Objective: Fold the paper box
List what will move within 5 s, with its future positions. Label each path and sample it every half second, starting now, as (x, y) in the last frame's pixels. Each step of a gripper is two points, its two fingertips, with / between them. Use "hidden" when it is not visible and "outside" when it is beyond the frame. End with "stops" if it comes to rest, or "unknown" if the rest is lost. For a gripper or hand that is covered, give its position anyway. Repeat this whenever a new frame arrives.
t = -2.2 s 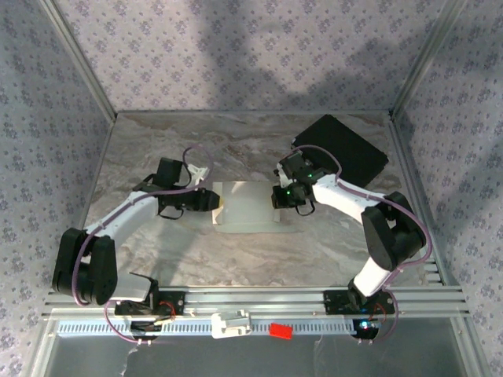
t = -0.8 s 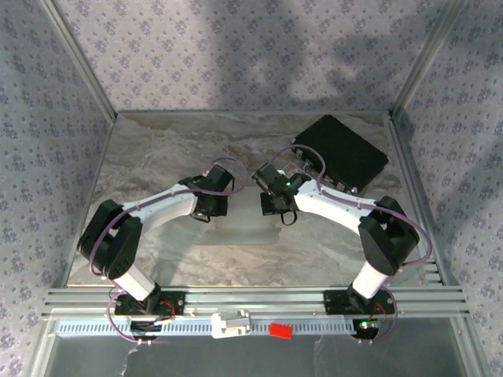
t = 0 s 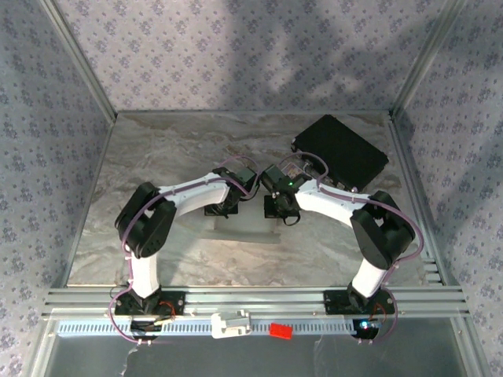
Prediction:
white paper box: (244, 216) (243, 221) (241, 219) (240, 218) (239, 218) (240, 217) (240, 217) (239, 210) (238, 204) (245, 188) (243, 187)
robot's left gripper: (214, 211)/(215, 211) (207, 209)/(218, 209) (207, 211)/(221, 210) (202, 210)/(214, 210) (207, 211)/(209, 211) (202, 203)/(216, 202) (205, 209)/(212, 209) (209, 206)/(210, 206) (202, 186)/(222, 184) (159, 162)/(174, 154) (179, 209)/(187, 202)
robot's right gripper: (273, 213)/(274, 213) (273, 214)/(274, 214) (270, 210)/(271, 210) (270, 209)/(270, 209) (269, 209)/(269, 209) (270, 209)/(271, 209) (270, 208)/(271, 208) (269, 209)/(270, 209) (270, 211)/(271, 211) (266, 215)/(267, 215) (252, 211)/(254, 215)

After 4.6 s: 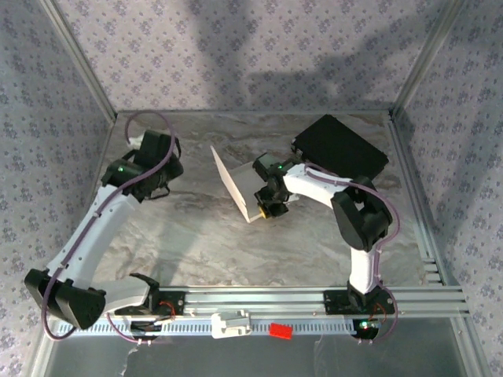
robot's left gripper: (160, 172)/(173, 164) (183, 208)/(191, 201) (194, 196)/(202, 190) (176, 201)/(184, 195) (171, 218)/(179, 212) (169, 223)/(178, 217) (174, 236)/(184, 231) (182, 223)/(193, 217) (197, 186)/(210, 186) (205, 175)/(216, 177) (210, 174)/(219, 175)
robot's right gripper: (264, 214)/(265, 215) (252, 210)/(254, 216) (251, 159)/(264, 172) (212, 176)/(228, 176) (220, 177)/(220, 177) (235, 166)/(235, 167) (236, 159)/(237, 163) (248, 127)/(260, 139) (307, 150)/(319, 148) (283, 158)/(290, 150) (277, 154)/(281, 147)

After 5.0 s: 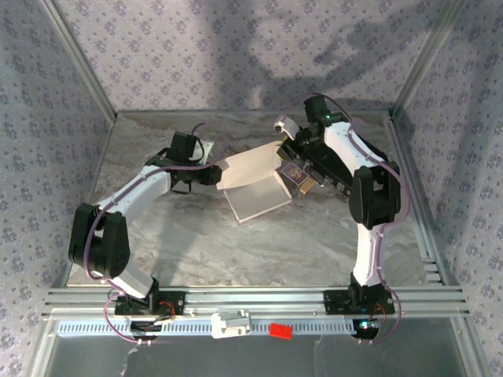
white paper box: (252, 181) (250, 180) (247, 178) (245, 175) (244, 170) (239, 163) (235, 159) (234, 160) (234, 163) (234, 166) (236, 175)
robot's left gripper: (210, 174)/(219, 175) (211, 175)/(216, 176) (210, 171)/(211, 171) (212, 169)/(213, 169) (212, 164)/(213, 164) (209, 154)/(209, 154) (209, 148)/(209, 148) (209, 152)/(209, 151) (208, 158)/(209, 157) (209, 156)/(210, 156) (218, 169)/(219, 169)
robot's right gripper: (277, 154)/(281, 148) (275, 154)/(276, 154) (273, 155)/(273, 155) (273, 156)/(274, 155) (269, 150)/(269, 150) (263, 145)/(264, 145) (261, 141)/(262, 141) (259, 144)/(259, 144) (259, 151)/(259, 151) (259, 150)/(260, 150) (249, 157)/(249, 158)

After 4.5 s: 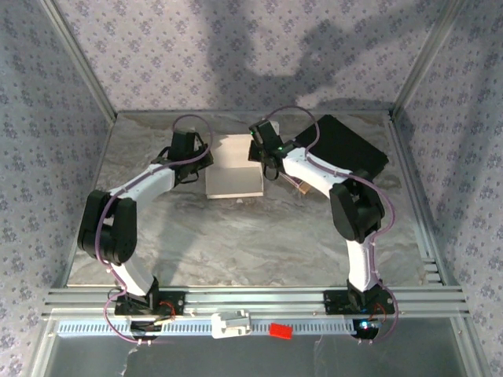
white paper box: (234, 166) (236, 175) (238, 185) (240, 194) (244, 190) (243, 193) (242, 193) (242, 191) (240, 185) (239, 175) (237, 167)
robot's left gripper: (209, 156)/(210, 156) (218, 169)/(219, 169) (195, 151)/(206, 146) (195, 144)/(203, 144) (193, 166)/(200, 170) (208, 178)/(214, 184) (204, 174)/(210, 179) (210, 171)/(214, 174) (214, 172)/(215, 172) (212, 160)/(212, 160) (208, 158)/(208, 158)
robot's right gripper: (259, 150)/(260, 150) (249, 157)/(249, 158) (254, 156)/(255, 156) (277, 180)/(277, 180) (279, 180)/(279, 180) (277, 178)/(278, 178) (277, 178)/(277, 177) (276, 177)/(276, 177) (277, 175)/(277, 175) (270, 160)/(271, 159) (261, 152)/(262, 152)

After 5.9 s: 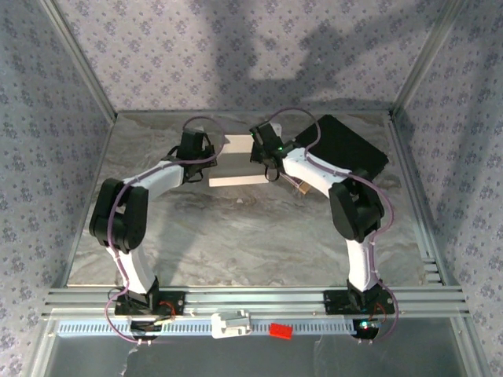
white paper box: (239, 160) (240, 164) (244, 164) (245, 171) (247, 177) (251, 178) (257, 175) (259, 178) (262, 186) (264, 193) (265, 196)
robot's left gripper: (210, 156)/(211, 156) (213, 160)/(213, 159) (214, 162)/(215, 162) (217, 170)/(218, 170) (223, 172)/(223, 172) (228, 174)/(228, 174) (229, 175)/(230, 175) (230, 175)/(231, 175) (233, 182)/(233, 182) stops
robot's right gripper: (262, 153)/(262, 153) (265, 156)/(265, 156) (265, 157)/(266, 157) (269, 162)/(269, 163) (265, 169)/(278, 173) (267, 173)/(284, 179) (276, 175)/(295, 182) (279, 176)/(293, 193) (275, 186)/(283, 202) (272, 153)/(277, 173) (274, 162)/(277, 178)

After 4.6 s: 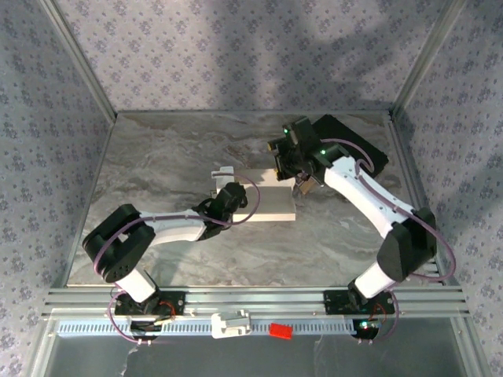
white paper box: (264, 195) (265, 196) (265, 197) (265, 202) (267, 210) (267, 209) (268, 202) stops
robot's left gripper: (233, 184)/(234, 184) (234, 185)/(235, 185) (234, 185)/(235, 185) (235, 187)/(236, 187) (220, 208)/(233, 206) (199, 194)/(212, 183) (209, 188)/(222, 177) (219, 178)/(231, 164) (228, 189)/(239, 173) (225, 188)/(236, 172) (208, 184)/(221, 183)
robot's right gripper: (271, 150)/(276, 169) (274, 163)/(278, 178) (275, 167)/(277, 176) (276, 176)/(276, 177) (281, 198)/(281, 199) (281, 198)/(281, 199) (298, 164)/(311, 181) (310, 160)/(321, 175) (293, 163)/(303, 177) (298, 169)/(308, 183) (313, 184)/(327, 184)

